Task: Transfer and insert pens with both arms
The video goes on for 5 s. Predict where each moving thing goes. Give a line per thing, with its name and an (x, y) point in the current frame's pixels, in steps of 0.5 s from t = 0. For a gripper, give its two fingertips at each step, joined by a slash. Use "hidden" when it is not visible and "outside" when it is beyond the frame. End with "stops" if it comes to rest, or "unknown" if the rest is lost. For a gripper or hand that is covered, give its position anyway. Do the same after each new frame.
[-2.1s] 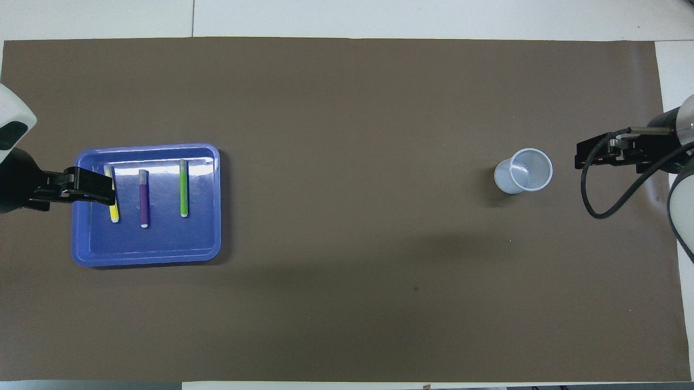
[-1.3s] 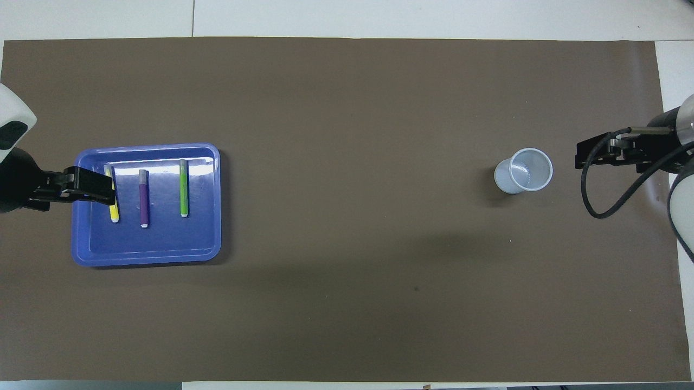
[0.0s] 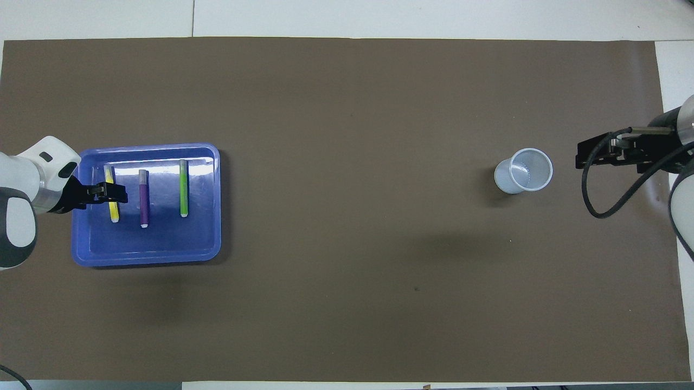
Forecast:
yellow pen: (112, 194) (112, 194) (113, 194) (115, 192) (110, 188) (110, 181) (146, 173) (210, 170) (283, 181) (356, 193) (369, 194)
robot's left gripper: (125, 198)/(86, 204) (133, 196)/(99, 199) (132, 193)/(104, 196) (123, 193)/(115, 193) (121, 192)/(114, 192) (110, 179)/(103, 181) (148, 165)/(141, 170) (212, 164)/(208, 173) (288, 176)/(285, 187) (357, 191)/(357, 202) (379, 193)/(380, 203)
robot's right gripper: (638, 166)/(580, 162) (642, 166)/(584, 162) (636, 160)/(578, 157) (642, 164)/(583, 160) (646, 169)/(586, 165) (646, 167)/(586, 163) (645, 166)/(585, 163) (642, 166)/(582, 163) (597, 166)/(543, 163) (508, 165)/(462, 141) (462, 169)/(417, 140)

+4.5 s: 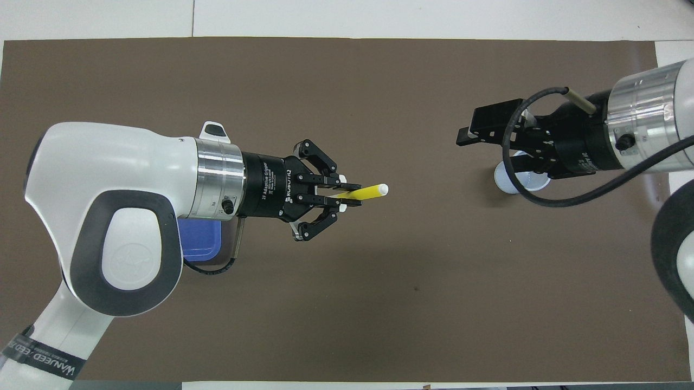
yellow pen: (359, 194) (370, 195) (378, 194) (378, 192) (379, 191) (389, 189) (408, 181) (474, 174) (538, 174) (549, 173) (538, 182)
robot's left gripper: (358, 191)/(358, 202) (379, 192)/(380, 203) (381, 190)/(382, 201) (382, 187)/(384, 198) (381, 185)/(383, 196) (384, 187)/(386, 198) (379, 171)/(387, 213) (371, 162)/(383, 221) (346, 171)/(348, 228) (298, 177)/(283, 227) (214, 184)/(180, 216)
robot's right gripper: (506, 165)/(460, 140) (459, 170)/(414, 141) (429, 191)/(382, 168) (428, 193)/(380, 175) (416, 190)/(386, 179) (401, 185)/(392, 182) (418, 176)/(409, 173) (492, 164)/(483, 163) (564, 165)/(555, 166) (576, 165)/(568, 167) (551, 173)/(544, 175)

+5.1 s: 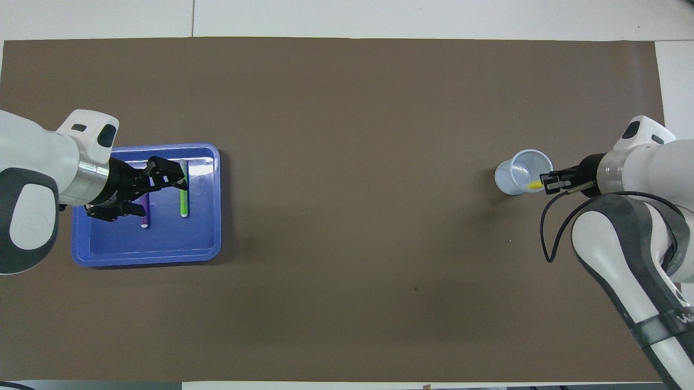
purple pen: (143, 198) (143, 198) (143, 198) (143, 198) (143, 198) (145, 198) (145, 198) (132, 195) (148, 189) (195, 181) (257, 178)
robot's left gripper: (187, 186)/(149, 211) (157, 188)/(115, 190) (159, 189)/(120, 187) (161, 192)/(123, 190) (159, 194)/(127, 194) (158, 193)/(137, 194) (150, 192)/(143, 193) (133, 190)/(126, 191) (142, 184)/(135, 188) (202, 178)/(197, 185) (259, 177)/(256, 187)
robot's right gripper: (551, 177)/(543, 179) (549, 182)/(542, 185) (555, 179)/(548, 182) (552, 173)/(545, 176) (557, 167)/(540, 175) (582, 148)/(540, 163) (603, 146)/(555, 151) (575, 153)/(522, 154) (605, 155)/(548, 154) (612, 155)/(553, 154) (603, 152)/(545, 152)

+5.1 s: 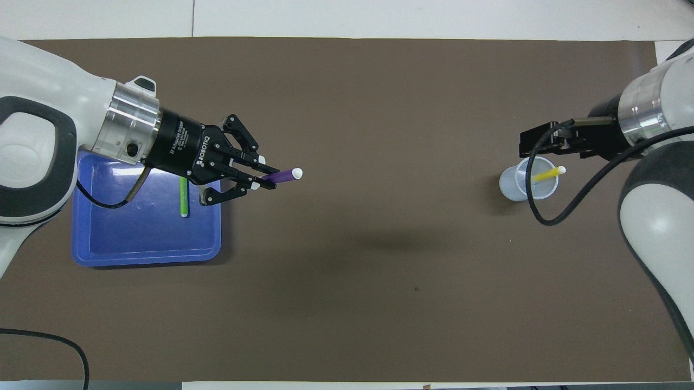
purple pen: (276, 178) (336, 190) (378, 208) (383, 204) (382, 200) (381, 198) (393, 193) (445, 177) (509, 169) (543, 177) (544, 184)
robot's left gripper: (275, 176)/(273, 185) (334, 190)/(334, 199) (372, 206)/(373, 215) (378, 204)/(379, 214) (377, 199)/(379, 209) (378, 197)/(379, 207) (376, 182)/(382, 207) (360, 166)/(375, 220) (341, 163)/(358, 215) (267, 150)/(288, 194) (254, 152)/(263, 201)
robot's right gripper: (579, 151)/(523, 151) (506, 149)/(459, 130) (439, 158)/(390, 135) (417, 183)/(364, 171) (417, 191)/(370, 183) (396, 191)/(385, 189) (404, 187)/(392, 186) (450, 166)/(439, 166) (526, 157)/(516, 158) (561, 171)/(552, 173) (562, 178)/(553, 180)

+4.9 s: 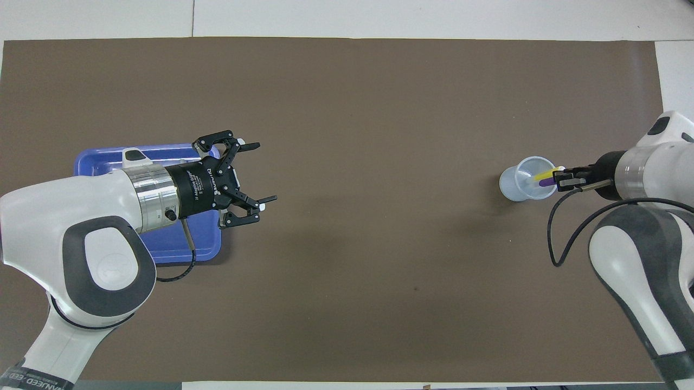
purple pen: (545, 184) (539, 185) (533, 187) (530, 191) stops
green pen: hidden hidden (183, 188) (183, 188) (183, 188) (183, 189) (179, 190) (170, 187) (182, 171) (243, 171) (326, 189)
robot's left gripper: (259, 148)/(274, 195) (229, 171)/(216, 213) (206, 179)/(169, 194) (196, 188)/(160, 184) (198, 189)/(166, 184) (194, 190)/(175, 187) (187, 189)/(181, 188) (171, 187)/(165, 187) (182, 167)/(176, 172) (243, 159)/(239, 168) (326, 186)/(324, 195)
robot's right gripper: (565, 175)/(556, 177) (555, 177)/(547, 179) (551, 179)/(543, 181) (550, 183)/(541, 185) (556, 182)/(536, 187) (572, 173)/(533, 182) (613, 155)/(565, 161) (669, 153)/(612, 152) (683, 158)/(623, 155) (628, 155)/(569, 148) (516, 144)/(469, 124)

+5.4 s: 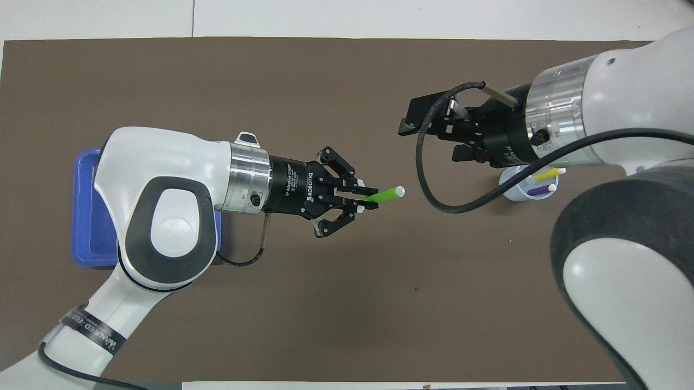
green pen: (378, 198) (383, 190) (381, 184) (381, 181) (383, 180) (415, 178) (507, 167) (524, 172) (529, 179) (526, 180) (524, 181)
robot's left gripper: (375, 195)/(375, 204) (380, 189)/(382, 199) (378, 182)/(380, 192) (377, 177)/(379, 187) (379, 174)/(383, 186) (355, 146)/(378, 197) (316, 121)/(344, 168) (293, 106)/(326, 150) (265, 91)/(302, 132) (244, 90)/(270, 140) (193, 113)/(194, 167)
robot's right gripper: (452, 154)/(403, 131) (438, 163)/(389, 147) (419, 177)/(373, 167) (404, 172)/(383, 168) (400, 168)/(390, 166) (432, 163)/(422, 163) (521, 153)/(512, 155) (556, 155)/(547, 157) (546, 165)/(538, 167) (540, 169)/(532, 171) (537, 170)/(529, 172)

